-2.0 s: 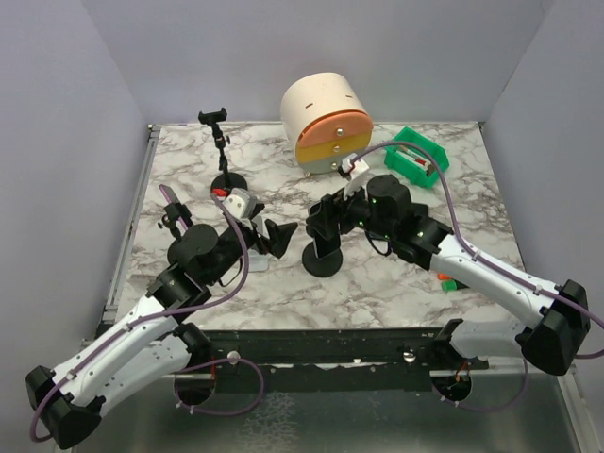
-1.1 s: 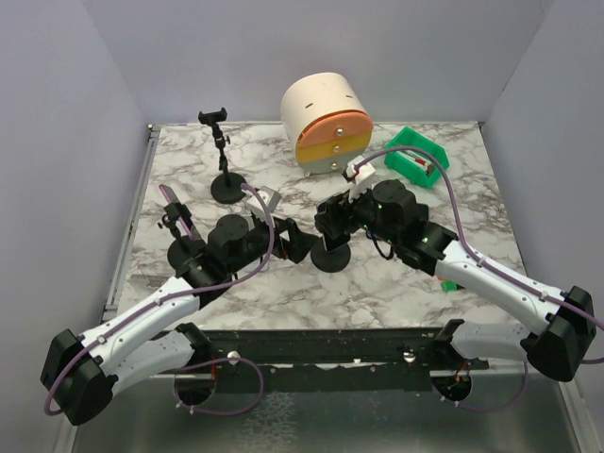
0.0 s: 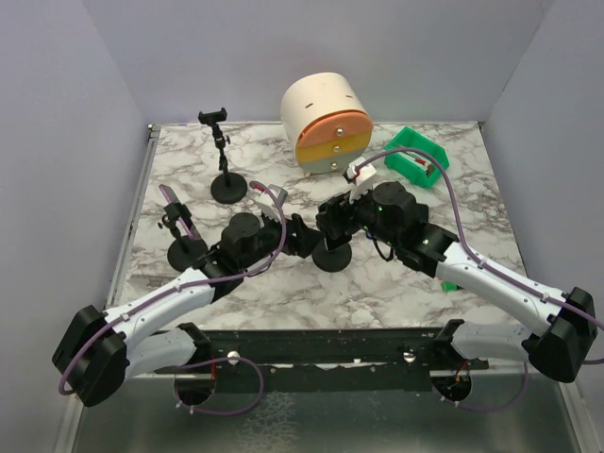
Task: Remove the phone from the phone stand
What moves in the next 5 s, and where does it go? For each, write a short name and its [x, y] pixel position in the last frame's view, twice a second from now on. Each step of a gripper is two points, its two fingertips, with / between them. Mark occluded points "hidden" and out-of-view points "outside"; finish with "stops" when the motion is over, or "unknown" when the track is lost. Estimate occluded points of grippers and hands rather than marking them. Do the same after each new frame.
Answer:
robot's left gripper: [304, 224]/[324, 233] [308, 223]/[325, 230] [314, 224]/[321, 228] [314, 221]/[314, 221] [297, 217]/[323, 228] [309, 219]/[328, 230] [316, 218]/[331, 227] [323, 218]/[328, 221] [322, 220]/[326, 223] stops
robot's right gripper: [320, 214]/[342, 199] [320, 214]/[342, 199] [320, 214]/[342, 199] [320, 214]/[342, 200] [322, 214]/[344, 200] [321, 213]/[344, 201] [320, 212]/[343, 201] [320, 212]/[343, 201] [320, 214]/[343, 202] [335, 215]/[342, 211] [337, 217]/[353, 208]

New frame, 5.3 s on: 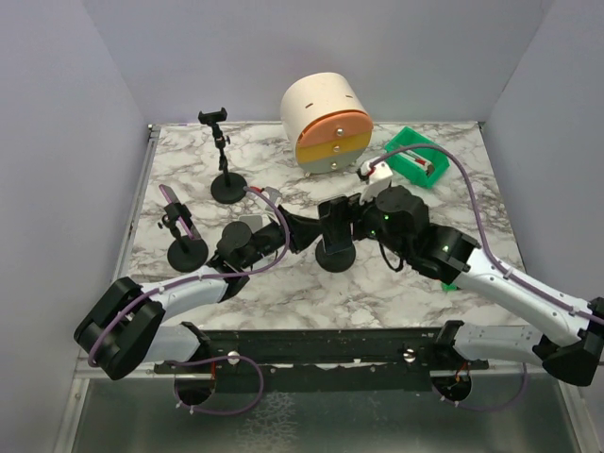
black phone: [335, 226] [335, 225] [334, 225] [334, 225] [333, 225] [333, 225] [334, 226] [335, 229] [339, 237] stops
black round-base phone stand: [335, 244] [335, 244] [335, 244] [335, 244] [335, 244] [335, 244] [335, 244] [335, 248] [334, 257] [334, 263] [332, 263]
robot's left gripper: [323, 222]/[326, 225] [322, 222]/[326, 225] [322, 221]/[325, 224] [322, 222]/[325, 224] [319, 221]/[325, 226] [313, 224]/[323, 231] [319, 227]/[324, 230] [322, 227]/[326, 230] [327, 239]/[329, 243] [328, 245]/[329, 249] [322, 234]/[327, 245]
robot's right gripper: [324, 217]/[357, 204] [318, 217]/[354, 206] [316, 214]/[351, 205] [312, 211]/[347, 201] [314, 210]/[342, 202] [313, 211]/[342, 202] [315, 214]/[343, 205] [315, 215]/[343, 206] [320, 228]/[346, 216] [322, 234]/[347, 222] [317, 231]/[343, 219]

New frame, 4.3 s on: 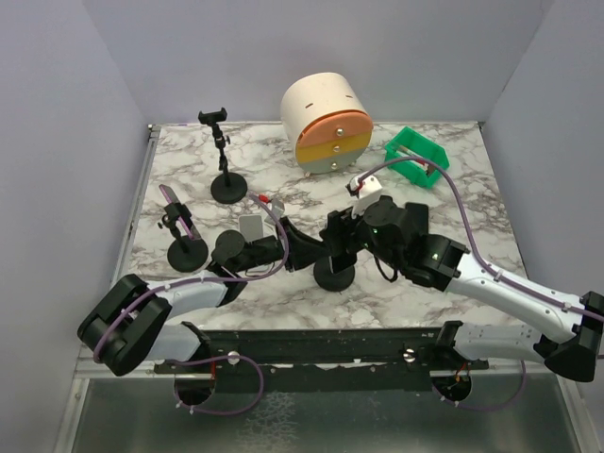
black phone: [342, 242] [338, 242] [336, 242] [333, 243] [330, 245] [330, 241] [329, 233] [329, 232] [330, 233] [331, 234] [334, 236]
black round-base phone stand: [334, 262] [332, 263] [331, 263] [332, 265] [333, 267] [328, 263] [319, 255] stops
robot's left gripper: [328, 244]/[330, 248] [324, 237]/[328, 246] [325, 236]/[331, 244] [328, 238]/[329, 241] [323, 239]/[323, 240] [325, 239]/[327, 242] [319, 225]/[322, 227] [321, 226]/[324, 229] [320, 226]/[324, 230] [310, 226]/[322, 239] [317, 232]/[328, 247]
robot's right gripper: [321, 233]/[347, 220] [320, 233]/[346, 221] [315, 229]/[341, 218] [317, 230]/[343, 219] [340, 230]/[340, 230] [327, 224]/[355, 211] [315, 222]/[348, 210] [309, 218]/[343, 207] [309, 215]/[337, 206] [312, 219]/[339, 208] [313, 223]/[339, 212]

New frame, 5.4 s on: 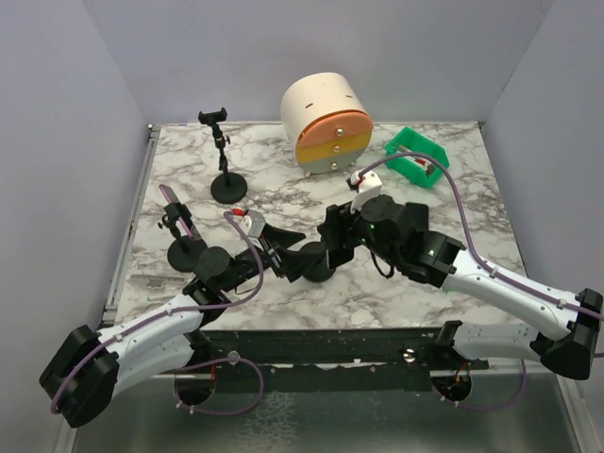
black phone: [339, 238] [344, 239] [346, 242] [349, 247] stops
black round-base phone stand: [320, 256] [333, 260] [332, 263] [332, 267] [332, 272] stops
robot's left gripper: [305, 234]/[320, 252] [310, 239]/[327, 256] [324, 244]/[339, 265] [331, 238]/[345, 260] [351, 247]/[360, 263] [353, 258]/[356, 265] stops
robot's right gripper: [321, 226]/[347, 215] [323, 227]/[350, 215] [326, 229]/[353, 217] [332, 233]/[357, 220] [332, 240]/[357, 225] [330, 243]/[354, 229] [330, 244]/[359, 227] [327, 243]/[355, 227] [327, 239]/[356, 224] stops

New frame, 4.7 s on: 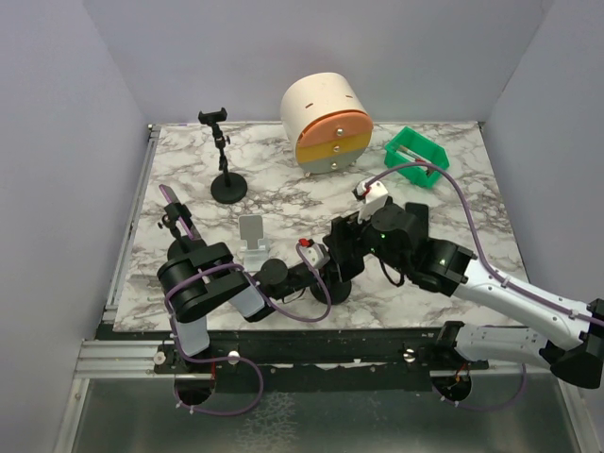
black phone: [347, 249] [348, 252] [350, 262] [352, 262] [355, 263] [358, 265] [359, 264] [355, 259] [354, 247] [354, 235] [354, 233]
black round-base phone stand: [333, 275] [333, 275] [330, 286] [341, 286] [343, 284] [353, 283] [355, 282] [351, 276] [357, 265] [360, 257] [359, 257]
robot's left gripper: [351, 258]/[354, 265] [351, 259]/[354, 265] [353, 268]/[355, 275] [359, 269]/[361, 276] [360, 268]/[361, 274] [365, 268]/[366, 274] [369, 271]/[369, 278] [342, 244]/[353, 271] [317, 232]/[337, 260] [326, 228]/[350, 250] [311, 232]/[340, 239]
robot's right gripper: [326, 236]/[354, 223] [327, 238]/[351, 225] [330, 250]/[352, 235] [332, 250]/[352, 234] [335, 252]/[354, 235] [335, 253]/[353, 235] [336, 257]/[353, 237] [333, 251]/[352, 233] [336, 231]/[361, 219] [337, 218]/[365, 211] [338, 217]/[366, 211]

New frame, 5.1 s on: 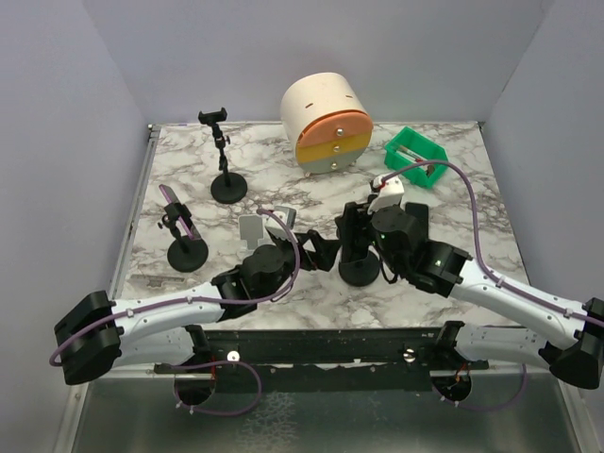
black phone: [354, 233] [355, 232] [359, 231] [357, 233] [354, 235] [353, 236] [348, 240] [343, 243] [345, 245] [357, 240] [373, 222]
black round-base phone stand: [359, 257] [361, 257] [364, 256] [361, 258] [355, 261] [354, 264] [348, 266] [342, 269] [340, 273] [340, 271] [335, 280]
robot's left gripper: [309, 233]/[339, 239] [317, 229]/[346, 240] [328, 227]/[349, 237] [337, 232]/[357, 245] [337, 227]/[344, 232] [341, 231]/[347, 236] [335, 235]/[336, 237] [329, 239]/[331, 241] [327, 242]/[328, 243] [323, 236]/[324, 238] [318, 228]/[328, 238]
robot's right gripper: [338, 217]/[366, 212] [340, 215]/[369, 211] [344, 215]/[372, 212] [339, 218]/[367, 216] [338, 219]/[366, 216] [338, 219]/[366, 216] [334, 223]/[361, 219] [332, 228]/[358, 224] [335, 233]/[360, 228] [346, 227]/[371, 220] [363, 204]/[391, 195]

